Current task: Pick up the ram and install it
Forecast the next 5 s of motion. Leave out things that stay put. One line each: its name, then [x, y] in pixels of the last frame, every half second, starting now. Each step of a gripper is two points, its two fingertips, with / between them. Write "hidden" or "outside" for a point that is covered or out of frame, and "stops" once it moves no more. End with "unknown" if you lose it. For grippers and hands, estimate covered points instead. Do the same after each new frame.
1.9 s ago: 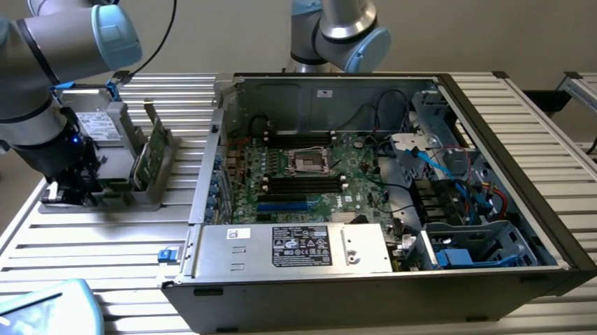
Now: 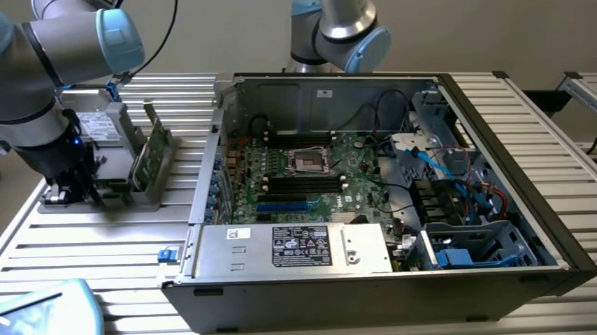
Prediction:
green RAM stick: [84, 197] [84, 197] [84, 197] [84, 197] [84, 197] [83, 196] [82, 194] [79, 191] [76, 186] [73, 181] [64, 171]
gripper: [92, 199]/[91, 200] [92, 199]/[91, 201] [92, 199]/[91, 200] [92, 199]/[91, 200] [92, 198]/[91, 200] [90, 196]/[89, 197] [89, 194]/[88, 195] [87, 191]/[86, 193] [84, 187]/[83, 189] [78, 179]/[77, 180] [71, 170]/[70, 171]

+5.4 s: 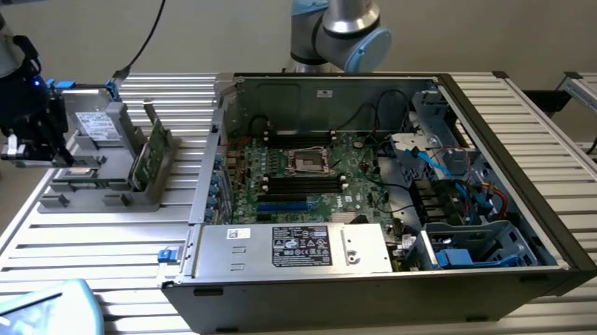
green RAM stick: [58, 163] [54, 152] [53, 142] [57, 134] [68, 128] [76, 122] [84, 116] [92, 110] [99, 104] [106, 102] [112, 99]
gripper: [65, 162]/[65, 164] [61, 152]/[60, 154] [62, 141]/[61, 143] [69, 134]/[68, 136] [82, 129]/[81, 131] [90, 121]/[89, 123] [96, 113]/[95, 115] [110, 112]/[110, 114] [117, 106]/[116, 108] [121, 102]/[120, 104] [130, 101]/[129, 103]

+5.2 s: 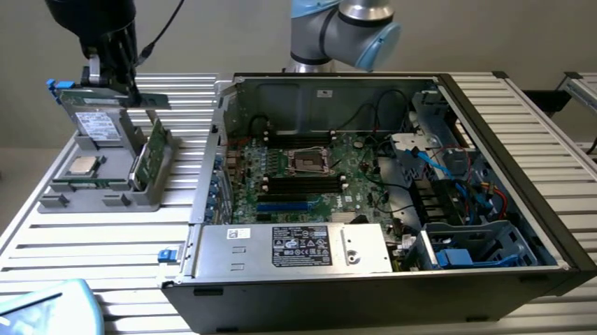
green RAM stick: [115, 99] [128, 96] [141, 94] [150, 91] [159, 89] [177, 89] [190, 89] [203, 90] [220, 90] [237, 91] [255, 93]
gripper: [133, 100]/[133, 102] [145, 99]/[144, 101] [157, 96]/[157, 98] [167, 92]/[166, 94] [177, 90]/[177, 92] [194, 90]/[194, 92] [208, 90]/[207, 92] [219, 90]/[219, 92] [236, 91]/[236, 93] [251, 91]/[252, 93] [269, 93]/[269, 95]

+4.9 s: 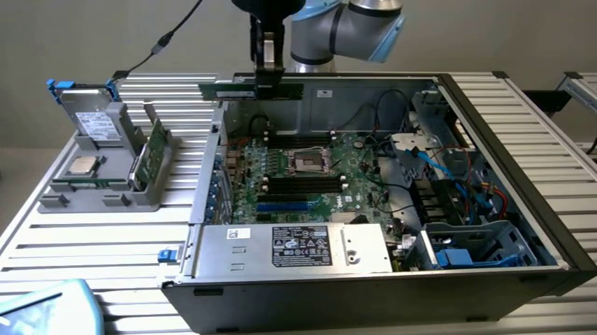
green RAM stick: [251, 92] [269, 96] [287, 101] [299, 104] [309, 106] [309, 106] [309, 106] [312, 107] [314, 108] [313, 109] [311, 113]
gripper: [265, 92]/[265, 94] [282, 96]/[283, 98] [299, 101]/[299, 103] [314, 104]/[314, 106] [321, 106]/[321, 108] [319, 106]/[320, 108] [317, 106]/[317, 108] [325, 109]/[325, 111] [324, 109]/[324, 111] [323, 110]/[323, 111] [321, 113]/[322, 115]

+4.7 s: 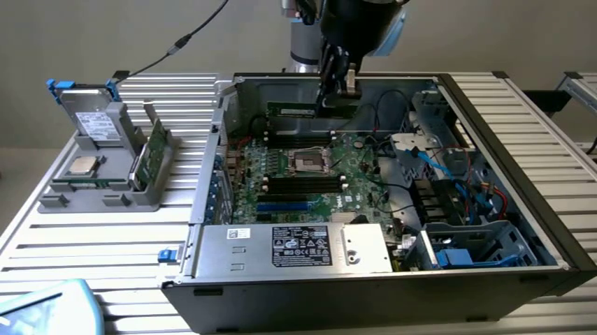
green RAM stick: [312, 110] [310, 114] [309, 116] [308, 118] [308, 122] [308, 126] [309, 129] [309, 132] [310, 134] [309, 137] [306, 140]
gripper: [322, 111]/[323, 113] [321, 114]/[321, 116] [319, 116]/[320, 117] [319, 118]/[320, 120] [319, 123]/[319, 124] [318, 127]/[319, 129] [318, 131]/[319, 133] [320, 133]/[321, 135] [324, 134]/[324, 136] [318, 137]/[319, 138] [316, 140]/[316, 141]

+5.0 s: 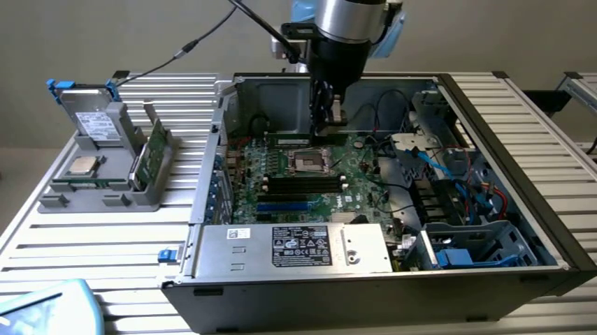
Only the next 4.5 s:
green RAM stick: [306, 140] [306, 145] [306, 149] [306, 153] [306, 157] [305, 162] [304, 167] [304, 172] [304, 175] [304, 177]
gripper: [316, 140]/[316, 141] [315, 144]/[316, 146] [315, 148]/[315, 150] [314, 152]/[315, 154] [314, 157]/[314, 158] [314, 161]/[314, 162] [314, 166]/[314, 167] [313, 171]/[314, 173] [314, 174]/[314, 176] [315, 177]/[315, 179]

